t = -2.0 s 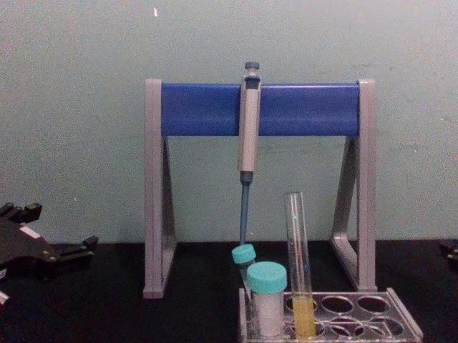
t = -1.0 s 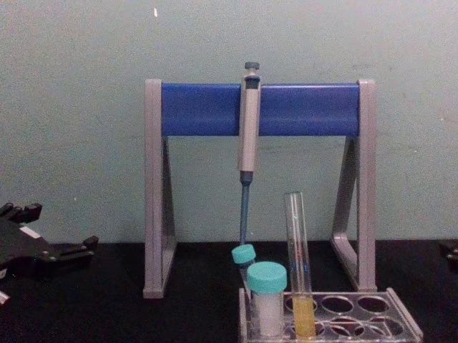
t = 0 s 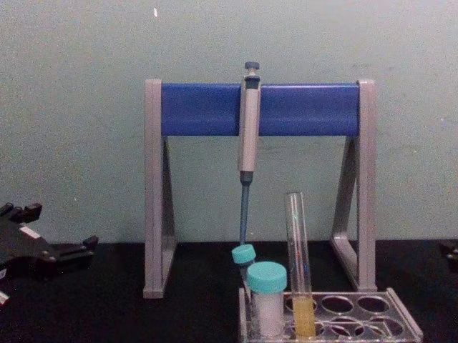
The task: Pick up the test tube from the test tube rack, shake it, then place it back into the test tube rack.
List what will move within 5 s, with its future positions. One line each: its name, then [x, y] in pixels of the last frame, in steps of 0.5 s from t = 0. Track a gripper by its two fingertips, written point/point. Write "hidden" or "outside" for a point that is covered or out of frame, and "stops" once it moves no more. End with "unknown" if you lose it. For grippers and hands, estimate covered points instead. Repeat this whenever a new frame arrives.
robot's right gripper: [445, 245]/outside [446, 245]/outside [430, 259]/outside [369, 266]/[416, 236] [307, 263]/[351, 236] [276, 252]/[320, 231] [270, 258]/[315, 235] [272, 255]/[312, 235] [284, 249]/[303, 239] [290, 247]/[301, 241] [294, 239]/[304, 233]

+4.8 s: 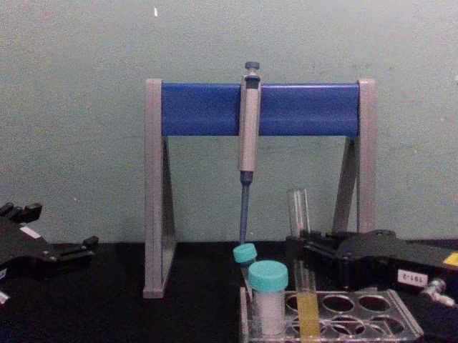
glass test tube with yellow liquid: [305, 274] [310, 272] [317, 236] [324, 198] [325, 163] [336, 164] [332, 180] [318, 187] [342, 180] [357, 185] [344, 192]
robot's right gripper: [291, 243]/[302, 238] [301, 246]/[312, 239] [312, 214]/[323, 207] [319, 156]/[330, 150] [317, 126]/[328, 122] [328, 129]/[339, 125] [363, 154]/[374, 149] [312, 149]/[323, 145] [323, 137]/[334, 133] [364, 148]/[375, 144] [329, 157]/[340, 152]

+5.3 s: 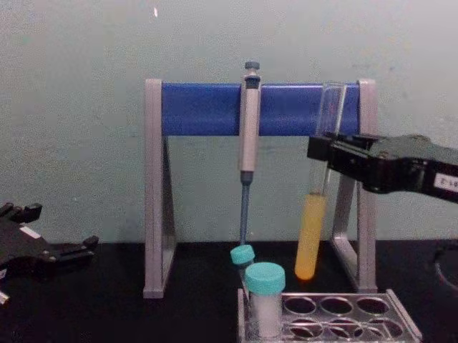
glass test tube with yellow liquid: [319, 181] [343, 186] [366, 190] [361, 186] [338, 174] [340, 172] [341, 173] [340, 172] [338, 172] [330, 194] [323, 213]
robot's right gripper: [313, 142]/[324, 138] [327, 136]/[338, 133] [368, 143]/[379, 138] [330, 160]/[340, 154] [323, 135]/[334, 132] [336, 136]/[347, 132] [335, 137]/[346, 133] [334, 137]/[345, 133] [330, 134]/[340, 129] [321, 157]/[331, 150] [316, 174]/[325, 167]

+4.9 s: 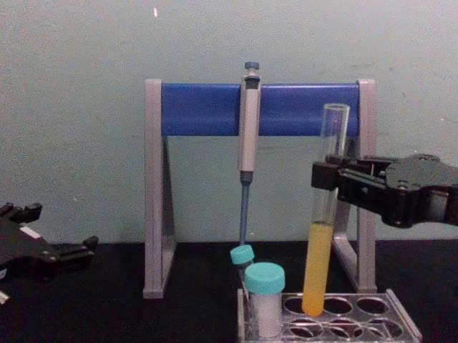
glass test tube with yellow liquid: [324, 210] [319, 222] [314, 235] [308, 247] [306, 257] [306, 268] [306, 275] [306, 278] [302, 279] stops
robot's right gripper: [316, 171]/[326, 164] [308, 186]/[317, 179] [304, 194]/[314, 188] [300, 211]/[309, 204] [296, 224]/[305, 217] [296, 238]/[305, 231] [295, 252]/[304, 245] [295, 253]/[304, 246] [288, 258]/[308, 243] [279, 264]/[316, 237] [279, 259]/[319, 231]

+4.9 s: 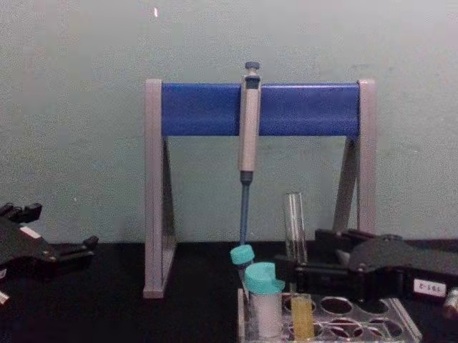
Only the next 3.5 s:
robot's right gripper: [278, 265]/[318, 236] [293, 196]/[335, 173] [361, 144]/[416, 124] [406, 182]/outside [410, 250]/outside [409, 289]/outside stops

